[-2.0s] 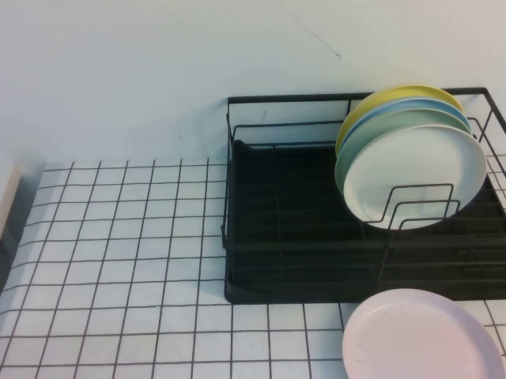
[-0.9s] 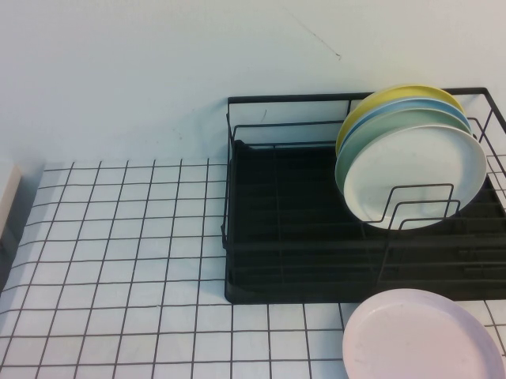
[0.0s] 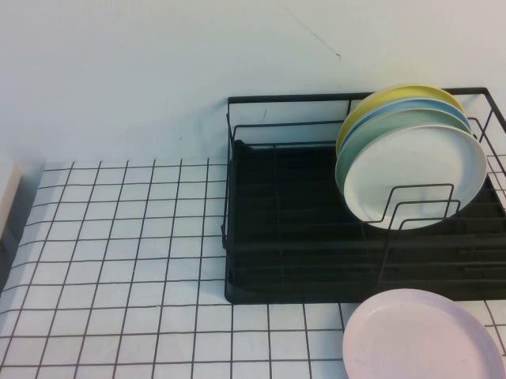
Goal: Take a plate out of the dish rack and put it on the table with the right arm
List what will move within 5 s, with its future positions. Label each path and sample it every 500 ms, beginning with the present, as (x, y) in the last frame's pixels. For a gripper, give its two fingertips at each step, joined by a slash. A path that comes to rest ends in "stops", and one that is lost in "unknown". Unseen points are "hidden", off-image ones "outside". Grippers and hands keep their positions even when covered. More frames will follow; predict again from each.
white plate: (415, 177) (415, 177) (415, 177) (415, 177) (415, 177) (415, 176) (416, 175) (417, 176) (417, 177) (415, 177) (426, 199)
robot gripper: outside outside outside outside outside (482, 143)/(474, 177) (456, 124)/(450, 154) (449, 106)/(441, 134) (443, 111)/(437, 136) (442, 126)/(437, 142) outside

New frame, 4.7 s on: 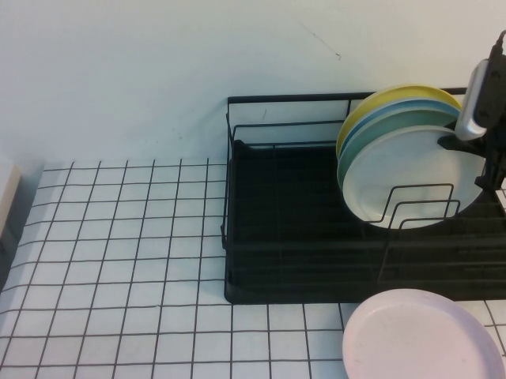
white plate: (414, 177) (434, 213) (453, 250) (459, 293) (444, 324) (429, 336) (425, 343) stops
robot gripper: (442, 131)/(438, 141) outside outside outside (498, 321)/(493, 312) (482, 330)/(477, 320) outside outside outside outside outside

